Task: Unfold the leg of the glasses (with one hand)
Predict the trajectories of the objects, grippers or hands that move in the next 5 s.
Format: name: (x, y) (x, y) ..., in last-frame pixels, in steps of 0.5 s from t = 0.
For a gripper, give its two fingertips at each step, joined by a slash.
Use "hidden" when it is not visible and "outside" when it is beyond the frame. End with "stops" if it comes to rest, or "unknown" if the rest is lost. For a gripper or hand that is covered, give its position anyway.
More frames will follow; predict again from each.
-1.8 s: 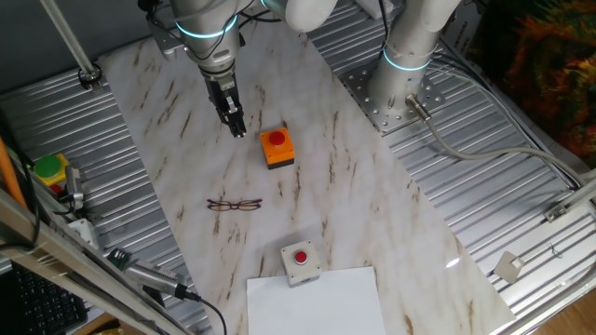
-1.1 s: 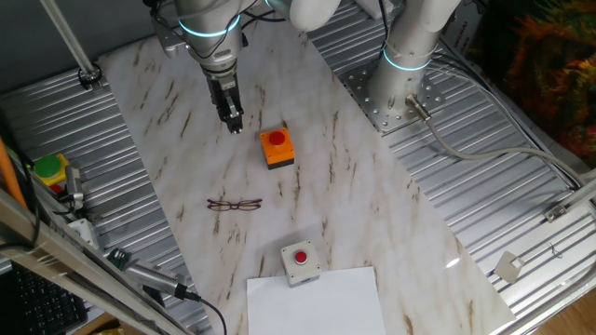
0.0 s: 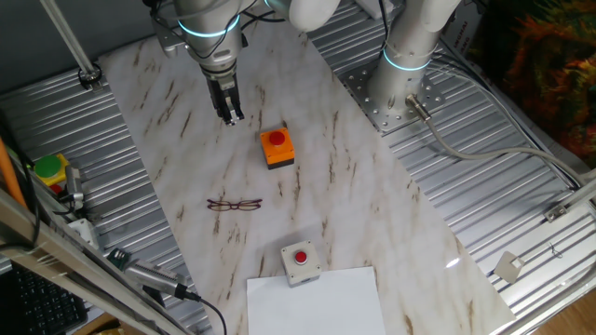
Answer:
gripper: (231, 125)/(231, 125) (231, 125)/(231, 125) (230, 125)/(230, 125) (231, 125)/(231, 125) (231, 125)/(231, 125) (237, 142)/(237, 142) (237, 168)/(237, 168) (240, 183)/(240, 183) (246, 184)/(246, 184) (251, 186)/(251, 186) (252, 188)/(252, 188)

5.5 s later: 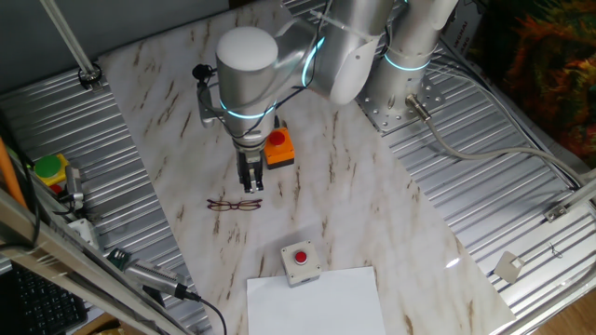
gripper: (251, 192)/(251, 192) (252, 196)/(252, 196) (253, 197)/(253, 197) (253, 198)/(253, 198) (255, 198)/(255, 198) (254, 199)/(254, 199) stops

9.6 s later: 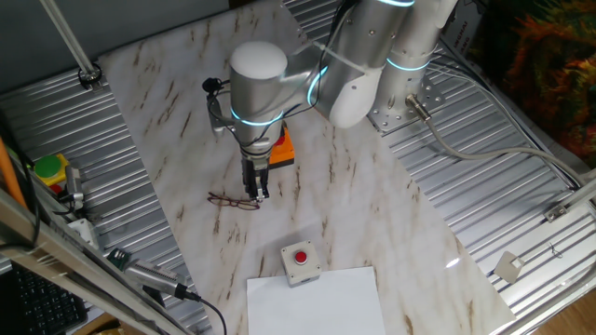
dark red glasses: (234, 201) (234, 200) (233, 200) (232, 198) (230, 197) (226, 195) (222, 193) (219, 192) (219, 191) (219, 191) (218, 185)
gripper: (255, 202)/(255, 202) (255, 199)/(255, 199) (254, 197)/(254, 197) (255, 192)/(255, 192) (253, 193)/(253, 192) (245, 193)/(245, 192) (244, 185)/(244, 185) (246, 180)/(246, 180) (247, 178)/(247, 177) (247, 178)/(247, 177) (246, 169)/(246, 169)

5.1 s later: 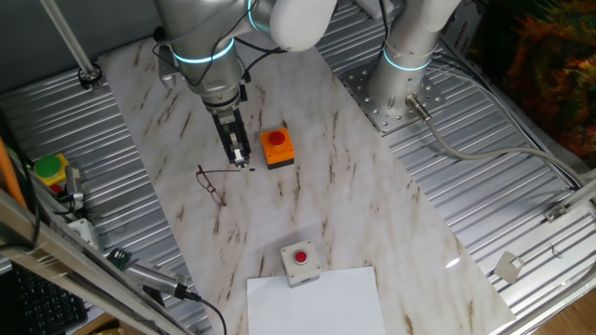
dark red glasses: (218, 183) (222, 183) (221, 182) (223, 184) (220, 186) (211, 195) (197, 206) stops
gripper: (245, 169)/(245, 169) (247, 168)/(247, 167) (247, 168)/(247, 168) (247, 168)/(247, 168) (247, 168)/(247, 168) (248, 168)/(247, 167) (249, 173)/(244, 162) (240, 178)/(233, 167) (223, 187)/(219, 182) (217, 193)/(212, 187) (209, 201)/(204, 196)

